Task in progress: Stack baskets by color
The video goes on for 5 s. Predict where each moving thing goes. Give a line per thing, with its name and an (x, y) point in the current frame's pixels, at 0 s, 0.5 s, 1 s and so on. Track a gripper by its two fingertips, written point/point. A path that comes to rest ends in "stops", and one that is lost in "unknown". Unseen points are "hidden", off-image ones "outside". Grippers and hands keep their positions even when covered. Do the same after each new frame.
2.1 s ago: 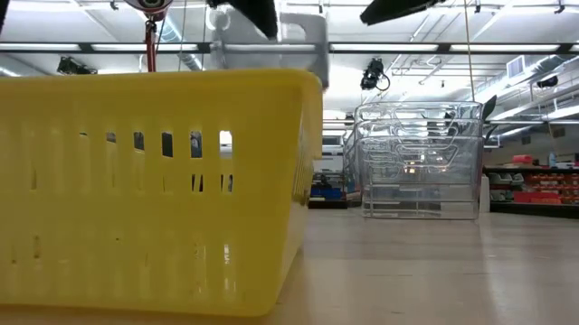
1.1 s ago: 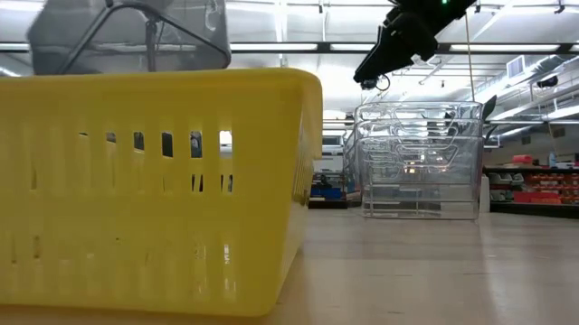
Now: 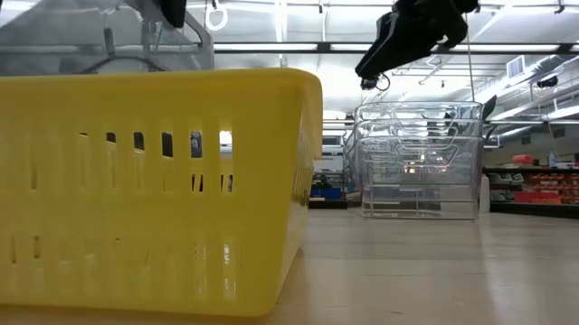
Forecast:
gray translucent bin: (100, 65) (101, 71) (86, 59) (54, 59) (74, 59) (79, 61) (85, 79) (91, 108) (98, 137) stops
robot's left gripper: (179, 32)/(180, 32) (188, 47)/(188, 47) (175, 5)/(175, 5) (117, 25)/(118, 25) (160, 9)/(161, 8) outside (178, 60)/(179, 60) (168, 66)/(193, 65) (152, 60)/(160, 54) (142, 9)/outside outside
robot's right gripper: (360, 76)/(355, 74) (372, 81)/(365, 79) (382, 85)/(373, 83) (381, 84)/(372, 82) (379, 81)/(370, 80) (379, 82)/(371, 80) (387, 80)/(375, 80) (390, 79)/(377, 79) (386, 76)/(374, 75) (368, 66)/(360, 69) (347, 55)/(345, 60)

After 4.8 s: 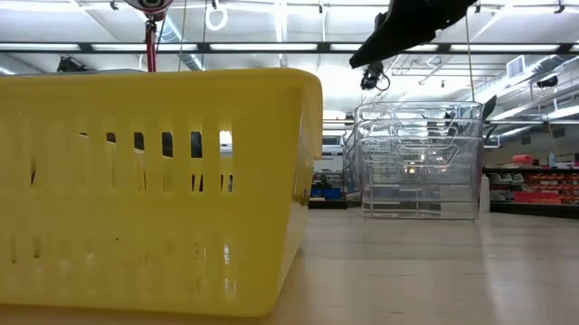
yellow slotted basket: hidden hidden hidden hidden hidden hidden hidden hidden (5, 32) (35, 41) (19, 88)
robot's right gripper: (353, 62)/(349, 65) (343, 47)/(342, 55) (338, 46)/(340, 56) (328, 31)/(331, 43) (328, 31)/(330, 42) (328, 29)/(330, 42) (328, 29)/(330, 42) (328, 29)/(330, 42) (327, 27)/(329, 40) (326, 22)/(328, 37) (328, 15)/(329, 30)

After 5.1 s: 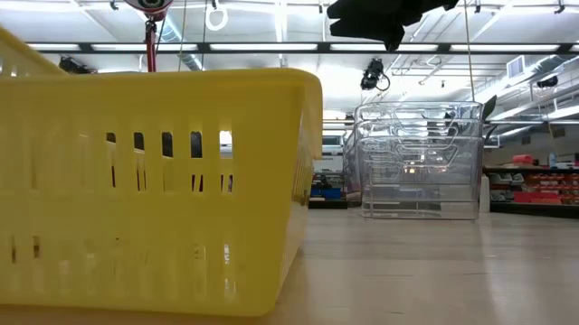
yellow slotted basket: (140, 191) (140, 191) (140, 191) (140, 191) (139, 191) (136, 190) (127, 176) (91, 108) (55, 41) (35, 13) (28, 53)
yellow slotted basket: (14, 99) hidden hidden hidden hidden hidden hidden hidden (25, 172) stops
robot's left gripper: outside outside (94, 9)/outside (208, 44)/outside (213, 108)/(164, 75) (164, 201)/(109, 208) (103, 218)/(98, 218) outside outside outside outside
robot's right gripper: (328, 15)/(329, 31) (329, 13)/(329, 29) (329, 11)/(329, 28) (332, 7)/(331, 24) outside/(336, 15) outside/(337, 10) stops

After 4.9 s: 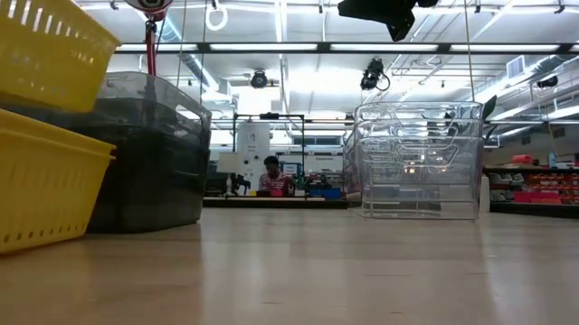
yellow slotted basket: (29, 47) (23, 77) (18, 107) (16, 126) (16, 126) (16, 126) (16, 132) (16, 141) (16, 150) stops
robot's right gripper: outside/(338, 10) outside/(337, 9) outside/(337, 9) outside/(343, 18) (379, 19)/(375, 36) (379, 14)/(375, 32) (379, 12)/(375, 31) (380, 9)/(375, 28) (382, 7)/(375, 25) (416, 23)/(407, 39) (451, 27)/(438, 45)

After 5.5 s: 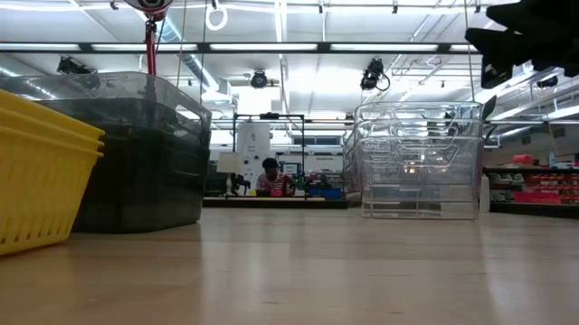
robot's left gripper: outside outside outside outside outside outside outside outside (111, 4)/(107, 2) outside outside
robot's right gripper: (484, 14)/(463, 33) (473, 16)/(461, 28) (444, 56)/(442, 60) stops

